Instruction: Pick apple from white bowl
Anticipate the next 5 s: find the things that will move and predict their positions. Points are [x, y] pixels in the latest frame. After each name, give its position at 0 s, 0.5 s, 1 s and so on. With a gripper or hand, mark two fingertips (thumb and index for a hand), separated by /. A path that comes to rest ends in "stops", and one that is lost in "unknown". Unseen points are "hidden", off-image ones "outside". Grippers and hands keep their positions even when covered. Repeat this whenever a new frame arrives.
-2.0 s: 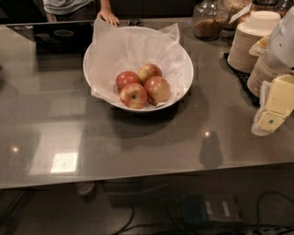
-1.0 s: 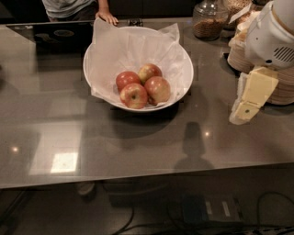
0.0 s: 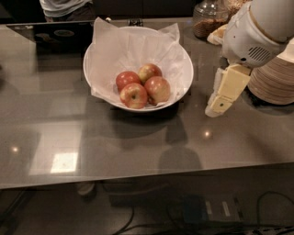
robot gripper: [209, 114]/[208, 40] [191, 108]/[195, 40] [173, 106]/[176, 43] [162, 105]/[163, 50] [157, 102]/[157, 56] [155, 100]/[156, 56] [156, 99]/[158, 50] [155, 95]/[158, 51] [155, 94]/[159, 52] [155, 99]/[161, 59] [155, 101]/[161, 64]
human hand on the right: outside outside outside outside outside outside [66, 24]/[69, 29] [86, 23]/[89, 28] [79, 11]/[85, 16] outside [90, 20]/[94, 25]

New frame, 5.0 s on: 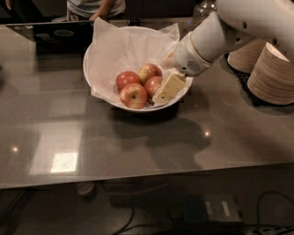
robot gripper: [155, 101]/[161, 64] [153, 97]/[158, 64] [151, 96]/[156, 64] [150, 98]/[156, 64] [151, 100]/[158, 67] [153, 102]/[160, 69] [154, 104]/[162, 69] [152, 105]/[161, 71] [152, 104]/[161, 72] [151, 103]/[160, 74] [150, 101]/[158, 77]
human hand on the right: [90, 20]/[94, 25] outside [31, 24]/[35, 29] [37, 23]/[40, 28] [55, 21]/[59, 25] [72, 19]/[76, 21] [88, 20]/[94, 21] stops

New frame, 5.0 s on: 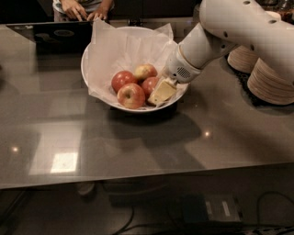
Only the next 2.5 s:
red apple: [154, 90] [154, 90] [154, 88] [156, 73] [160, 62] [147, 55]
red-yellow apple: [131, 96] [131, 96] [131, 96] [140, 96] [151, 92] [150, 93]
robot gripper: [150, 101]/[158, 77] [150, 101]/[158, 77] [150, 99]/[158, 74] [153, 84]/[160, 59] [157, 74]/[161, 48] [151, 68]/[146, 39]

